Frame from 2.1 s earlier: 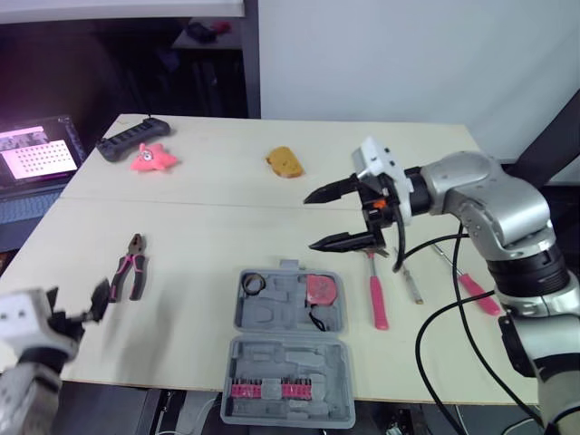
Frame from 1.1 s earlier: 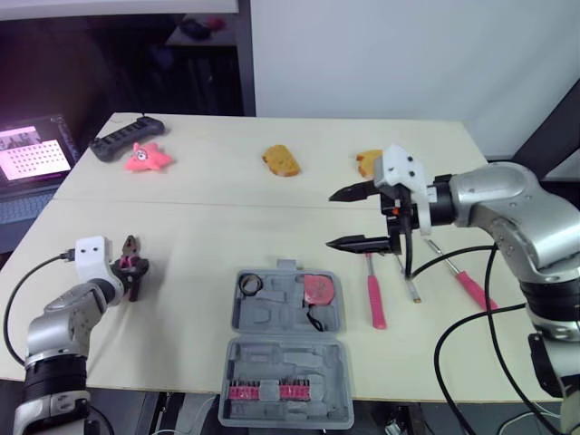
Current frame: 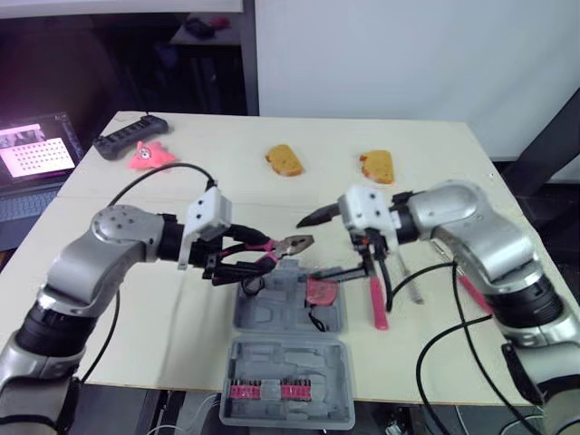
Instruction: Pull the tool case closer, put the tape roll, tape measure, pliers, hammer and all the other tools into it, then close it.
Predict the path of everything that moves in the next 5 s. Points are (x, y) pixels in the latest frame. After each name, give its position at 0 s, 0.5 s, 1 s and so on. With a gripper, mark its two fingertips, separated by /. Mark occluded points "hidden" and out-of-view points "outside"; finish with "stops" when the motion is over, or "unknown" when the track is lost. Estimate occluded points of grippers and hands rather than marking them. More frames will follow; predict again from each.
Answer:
pink and black pliers: (263, 254) (271, 260) (275, 261) (277, 256) (279, 257) (283, 250) (287, 284) (282, 305) (277, 308) (275, 311) (275, 313)
left gripper: (271, 241)/(273, 266) (278, 248)/(279, 274) (281, 247)/(282, 274) (284, 244)/(285, 271) (285, 245)/(285, 271) (236, 244)/(241, 283) (174, 272)/(187, 314) (166, 287)/(175, 334) (177, 295)/(183, 345) (183, 300)/(187, 350) (188, 303)/(190, 353)
right gripper: (299, 276)/(295, 226) (293, 273)/(290, 244) (293, 275)/(290, 242) (294, 276)/(291, 237) (295, 264)/(294, 244) (300, 255)/(299, 236) (302, 287)/(303, 267) (295, 308)/(295, 290) (291, 311)/(292, 293) (292, 320)/(291, 292) (293, 317)/(290, 288)

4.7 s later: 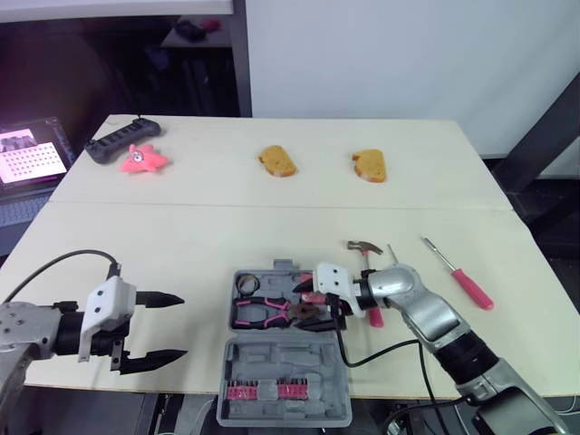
pink and black pliers: (275, 313) (275, 314) (275, 314) (275, 314) (275, 314) (275, 314) (275, 314) (272, 308) (273, 298) (275, 290) (278, 281)
grey tool case: (284, 347) (284, 347) (284, 347) (284, 347) (284, 347) (284, 347) (284, 347) (281, 339) (281, 328) (284, 318) (287, 307)
left gripper: (185, 302)/(188, 351) (189, 304)/(191, 355) (189, 308)/(191, 359) (193, 318)/(195, 354) (202, 332)/(203, 347) (216, 346)/(216, 349) (229, 341)/(229, 345) (233, 326)/(233, 329) (235, 314)/(235, 318) (239, 305)/(239, 308) (243, 295)/(243, 298)
right gripper: (294, 325)/(292, 290) (292, 311)/(289, 286) (277, 304)/(277, 300) (296, 312)/(296, 308) (328, 321)/(328, 317) (343, 333)/(343, 329) (335, 337)/(335, 333) (326, 329)/(326, 326) (325, 320)/(325, 317) (327, 310)/(327, 307) (329, 300)/(329, 297)

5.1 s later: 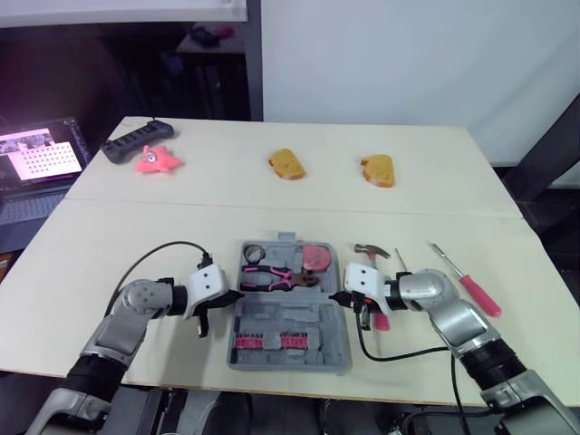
small clear tester screwdriver: (410, 279) (410, 279) (407, 278) (406, 278) (405, 277) (404, 276) (402, 275) (402, 275) (402, 275) (406, 276) (420, 299)
left gripper: (244, 294)/(244, 296) (246, 290)/(246, 294) (220, 285)/(220, 289) (129, 272)/(152, 292) (156, 254)/(175, 283) (216, 236)/(224, 271) (276, 217)/(272, 259) (261, 241)/(267, 284) (249, 254)/(261, 297) (243, 260)/(258, 302) (245, 262)/(260, 303)
right gripper: (329, 298)/(329, 295) (331, 300)/(331, 296) (349, 296)/(349, 293) (419, 299)/(438, 281) (447, 304)/(479, 285) (463, 308)/(503, 293) (478, 313)/(527, 302) (437, 282)/(477, 270) (403, 275)/(437, 264) (393, 275)/(414, 267) (410, 294)/(415, 291)

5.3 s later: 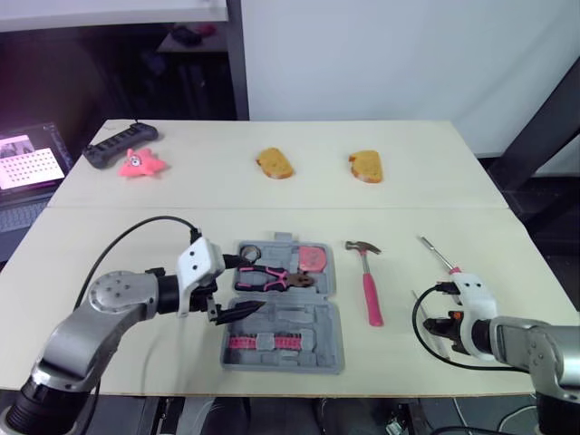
small clear tester screwdriver: (433, 330) (425, 330) (427, 331) (432, 333) (415, 321) (384, 297) (342, 287) hidden (275, 304) (279, 302) (334, 283)
left gripper: (253, 261)/(266, 303) (258, 256)/(273, 297) (254, 257)/(268, 299) (250, 258)/(265, 300) (236, 261)/(253, 302) (216, 266)/(233, 305) (176, 290)/(197, 328) (157, 301)/(180, 341) (153, 308)/(176, 348) (154, 310)/(177, 351) (167, 300)/(188, 341)
right gripper: (423, 325)/(428, 322) (430, 313)/(438, 310) (441, 326)/(429, 309) (440, 333)/(429, 321) (417, 323)/(415, 317) (387, 303)/(387, 298) (347, 292)/(348, 287) (309, 293)/(309, 287) (281, 307)/(281, 302) (283, 304)/(283, 299) (332, 283)/(334, 278)

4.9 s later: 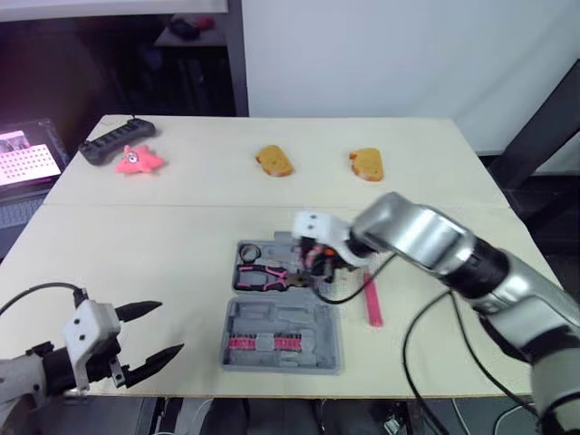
small clear tester screwdriver: (317, 279) (403, 298) (424, 301) (430, 301) (435, 301) (385, 275) (325, 277) (279, 304) (268, 308) stops
left gripper: (163, 304)/(185, 343) (184, 286)/(201, 329) (190, 283)/(206, 327) (193, 284)/(207, 327) (194, 285)/(208, 327) (183, 290)/(198, 332) (173, 303)/(190, 346) (168, 308)/(189, 350) (165, 310)/(187, 353) (164, 310)/(186, 352) (166, 306)/(187, 347)
right gripper: (314, 278)/(315, 273) (404, 302)/(408, 297) (423, 307)/(432, 298) (423, 308)/(440, 293) (432, 305)/(435, 300) (387, 279)/(389, 273) (328, 280)/(329, 275) (281, 307)/(281, 301) (269, 311)/(269, 305) (266, 312)/(266, 306) (255, 318)/(256, 299)

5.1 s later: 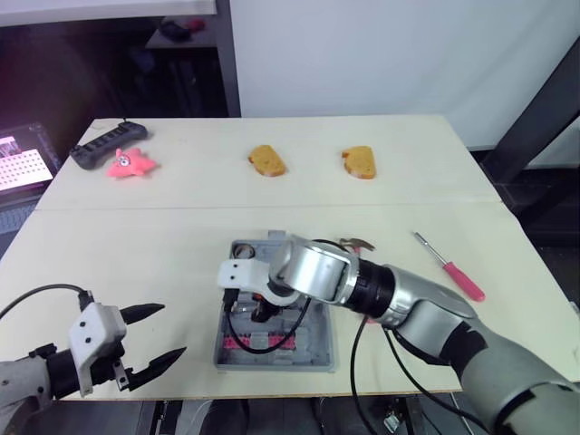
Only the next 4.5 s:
left gripper: (166, 305)/(188, 346) (172, 300)/(192, 342) (173, 300)/(192, 340) (171, 296)/(189, 335) (173, 292)/(192, 329) (170, 266)/(189, 301) (171, 246)/(188, 275) (194, 229)/(205, 260) (221, 213)/(226, 248) (227, 254)/(229, 295)
right gripper: (253, 319)/(254, 297) (243, 286)/(243, 282) (261, 297)/(261, 294) (263, 302)/(263, 298) (264, 304)/(264, 300) (296, 268)/(296, 265) (420, 280)/(439, 264) (465, 294)/(496, 275) (484, 305)/(524, 287) (399, 276)/(432, 256)

